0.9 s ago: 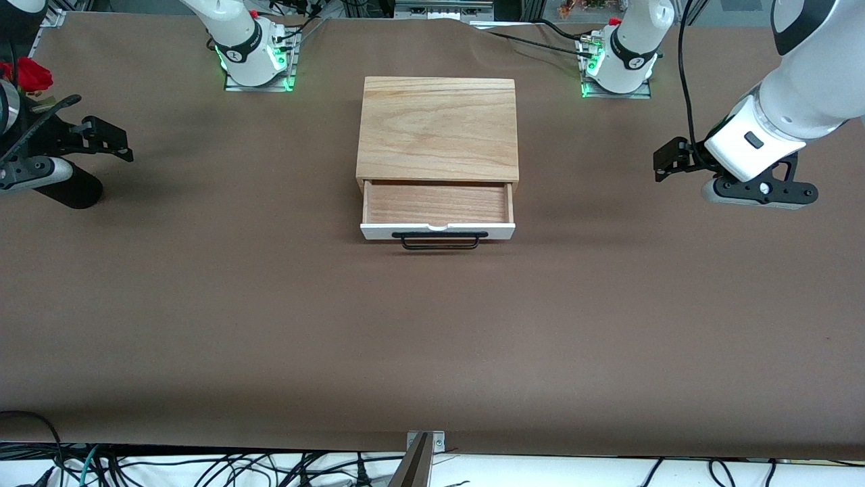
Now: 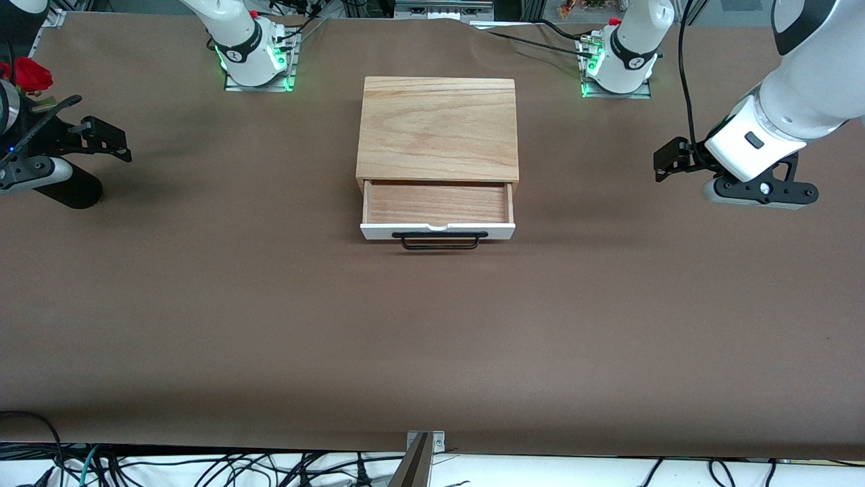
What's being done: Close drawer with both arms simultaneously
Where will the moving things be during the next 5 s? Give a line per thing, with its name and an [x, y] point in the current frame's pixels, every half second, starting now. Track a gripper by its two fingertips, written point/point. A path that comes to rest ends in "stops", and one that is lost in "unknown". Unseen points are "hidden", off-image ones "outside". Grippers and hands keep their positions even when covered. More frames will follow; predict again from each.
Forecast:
robot's left gripper: [658, 176]/[711, 181] [658, 176]/[711, 181] [658, 176]/[711, 181] [658, 176]/[711, 181] [658, 177]/[711, 181] [665, 179]/[718, 182] [655, 177]/[707, 182] [593, 196]/[639, 206] [535, 224]/[576, 236] [491, 229]/[529, 242] [487, 232]/[525, 244]
robot's right gripper: [76, 170]/[129, 158] [76, 170]/[129, 158] [76, 170]/[129, 158] [76, 170]/[129, 158] [77, 170]/[129, 158] [90, 175]/[140, 163] [139, 197]/[185, 181] [216, 214]/[255, 193] [276, 240]/[308, 221] [325, 261]/[352, 245] [372, 262]/[399, 248]

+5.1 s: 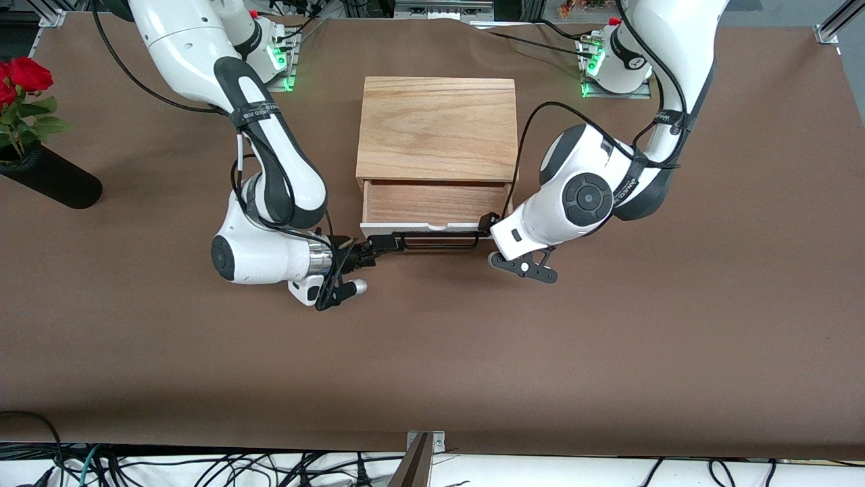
white-fronted wooden drawer: [438, 198] [437, 195] [435, 193] [435, 190] [435, 180] [436, 169] [437, 163] stops
robot's left gripper: [487, 232]/[524, 244] [485, 230]/[522, 243] [483, 229]/[520, 242] [482, 227]/[519, 240] [485, 217]/[522, 230] [488, 206]/[524, 219] [494, 194]/[530, 207] [496, 191]/[532, 203] [496, 200]/[533, 212] [534, 242]/[576, 252] [613, 240]/[665, 245]
robot's right gripper: [375, 261]/[401, 247] [371, 255]/[397, 241] [372, 242]/[397, 228] [371, 237]/[395, 224] [371, 226]/[395, 214] [371, 211]/[394, 197] [369, 199]/[392, 186] [368, 198]/[391, 185] [339, 221]/[362, 209] [241, 246]/[275, 228] [128, 219]/[182, 199]

